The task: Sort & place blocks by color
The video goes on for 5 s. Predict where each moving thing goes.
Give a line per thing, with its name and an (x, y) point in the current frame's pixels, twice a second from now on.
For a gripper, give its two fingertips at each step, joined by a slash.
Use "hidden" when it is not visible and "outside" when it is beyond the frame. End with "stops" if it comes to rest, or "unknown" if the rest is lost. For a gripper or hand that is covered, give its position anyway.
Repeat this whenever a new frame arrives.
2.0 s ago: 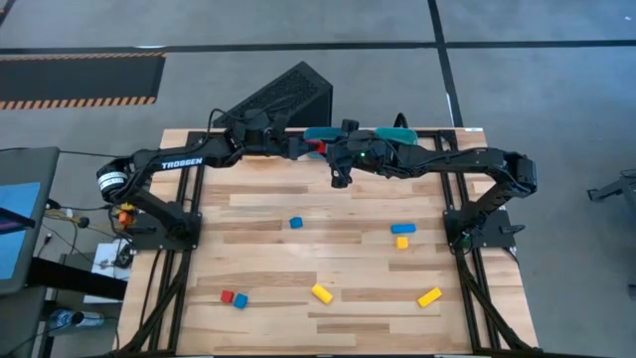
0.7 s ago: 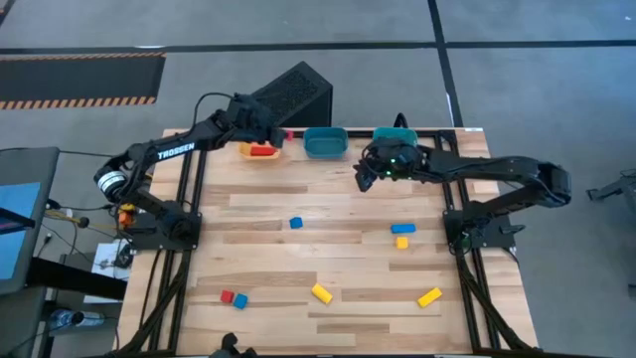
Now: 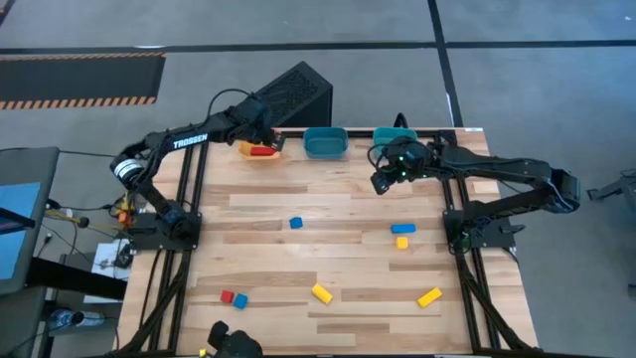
red block: (273, 137) (269, 141) (265, 146) (263, 147) (263, 147) (263, 147) (263, 147) (263, 147) hidden hidden (263, 147)
robot's left gripper: (272, 136)/(274, 137) (262, 141)/(267, 143) (274, 122)/(280, 125) (280, 112)/(284, 116) (289, 129)/(292, 134) (286, 118)/(287, 119) (287, 132)/(287, 132) (328, 172)/(328, 172) (314, 156)/(315, 159) (302, 175)/(303, 177) (271, 173)/(272, 175)
robot's right gripper: (373, 175)/(378, 172) (376, 175)/(382, 171) (379, 177)/(386, 173) (358, 183)/(364, 181) (328, 199)/(333, 197) (324, 202)/(328, 198) (349, 247)/(352, 240) (355, 233)/(357, 225) (356, 232)/(359, 226) (339, 244)/(341, 238) (334, 242)/(335, 236)

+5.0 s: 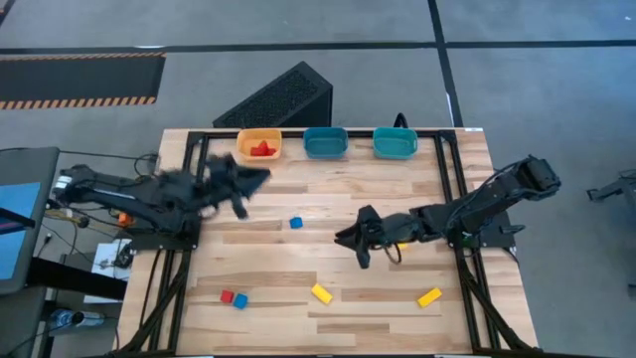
red cube: (227, 296) (227, 296) (227, 296) (227, 296) (227, 296) (227, 296) (227, 296) (227, 296) (240, 282) (262, 235) (258, 188)
robot's left gripper: (271, 173)/(272, 175) (253, 169)/(255, 172) (250, 185)/(252, 190) (236, 190)/(237, 195) (240, 233)/(240, 238) (223, 268)/(223, 273) (224, 282)/(221, 297) (231, 287)/(226, 303) (241, 284)/(240, 291) (270, 233)/(272, 239) (272, 193)/(276, 195)
robot's right gripper: (334, 242)/(335, 236) (326, 225)/(327, 220) (326, 199)/(329, 196) (333, 202)/(336, 200) (294, 248)/(296, 244) (264, 268)/(267, 256) (282, 269)/(285, 257) (292, 275)/(296, 263) (321, 255)/(326, 242) (339, 257)/(343, 250) (342, 236)/(346, 231)

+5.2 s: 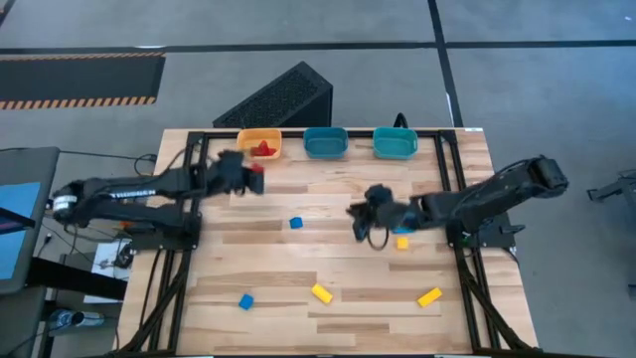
red cube: (256, 169) (262, 146) (267, 142) (272, 137) hidden hidden hidden (272, 141) stops
robot's left gripper: (256, 170)/(262, 172) (256, 147)/(261, 148) (257, 135)/(265, 137) (265, 142)/(276, 145) (307, 150)/(315, 155) (299, 136)/(306, 143) (293, 137)/(301, 144) (291, 135)/(298, 143) (289, 137)/(296, 145) (296, 138)/(303, 146) (297, 123)/(304, 130)
robot's right gripper: (345, 211)/(350, 206) (363, 172)/(368, 169) (384, 172)/(389, 169) (403, 171)/(408, 168) (397, 179)/(400, 176) (390, 184)/(392, 181) (384, 177)/(386, 174) (390, 204)/(394, 201) (394, 229)/(399, 222) (408, 245)/(412, 234) (394, 228)/(396, 215)

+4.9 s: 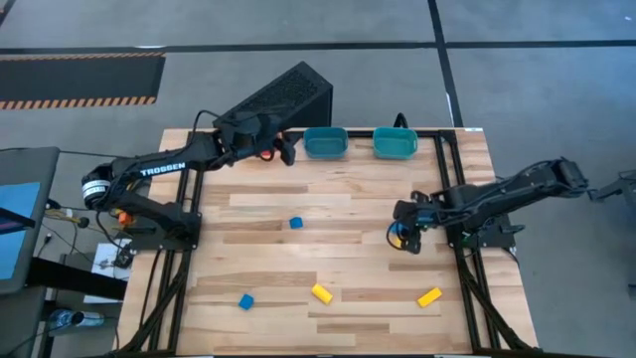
long blue block: (402, 229) (402, 229) hidden hidden hidden (385, 228) hidden hidden (366, 177) (361, 173) (354, 168)
robot's left gripper: (296, 125)/(303, 133) (296, 129)/(303, 138) (292, 125)/(300, 133) (287, 118)/(295, 127) (287, 117)/(294, 127) (285, 113)/(292, 123) (284, 115)/(290, 124) (301, 127)/(307, 136) (316, 133)/(322, 136) (348, 160)/(352, 161) (348, 165)/(352, 165)
robot's right gripper: (397, 234)/(399, 222) (395, 234)/(395, 221) (396, 231)/(397, 218) (400, 232)/(402, 220) (384, 231)/(386, 220) (379, 223)/(380, 211) (384, 240)/(384, 227) (378, 228)/(379, 223) (359, 187)/(361, 183) (355, 178)/(357, 173) (349, 170)/(351, 165)

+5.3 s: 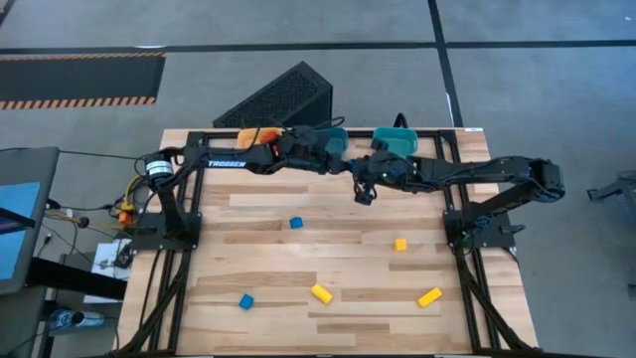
long blue block: (350, 164) (348, 158) (341, 153) (330, 150) (320, 146) stops
robot's left gripper: (349, 165)/(352, 165) (349, 166)/(350, 166) (320, 139)/(322, 140) (314, 141)/(316, 142) (312, 129)/(318, 132) (317, 118)/(320, 122) (313, 98)/(314, 100) (319, 115)/(319, 115) (318, 107)/(318, 107) (319, 151)/(319, 151) (291, 169)/(291, 169)
robot's right gripper: (348, 171)/(350, 166) (347, 174)/(350, 167) (353, 175)/(361, 165) (357, 173)/(365, 166) (337, 188)/(338, 180) (350, 185)/(351, 181) (341, 171)/(342, 168) (364, 196)/(364, 196) (360, 211)/(360, 211) (351, 224)/(351, 223) (337, 235)/(338, 234)

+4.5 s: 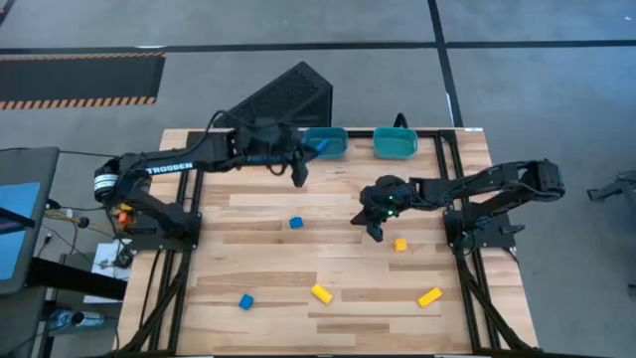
blue cube: (296, 223) (296, 223) (296, 223) (296, 223) (296, 223) (296, 222) (297, 221) (289, 206) hidden hidden hidden
robot's left gripper: (319, 151)/(319, 151) (291, 169)/(291, 169) (271, 202)/(271, 203) (269, 206)/(269, 215) (279, 199)/(281, 208) (295, 212)/(297, 225) (302, 218)/(304, 230) (296, 204)/(298, 209) (309, 157)/(313, 162) (326, 133)/(330, 137) (326, 127)/(331, 130)
robot's right gripper: (351, 224)/(351, 223) (337, 235)/(338, 234) (315, 235)/(316, 234) (293, 229)/(295, 227) (297, 222)/(298, 221) (332, 216)/(333, 215) (362, 228)/(363, 227) (398, 199)/(399, 199) (400, 204)/(400, 203) (389, 193)/(389, 193) (386, 170)/(387, 170)

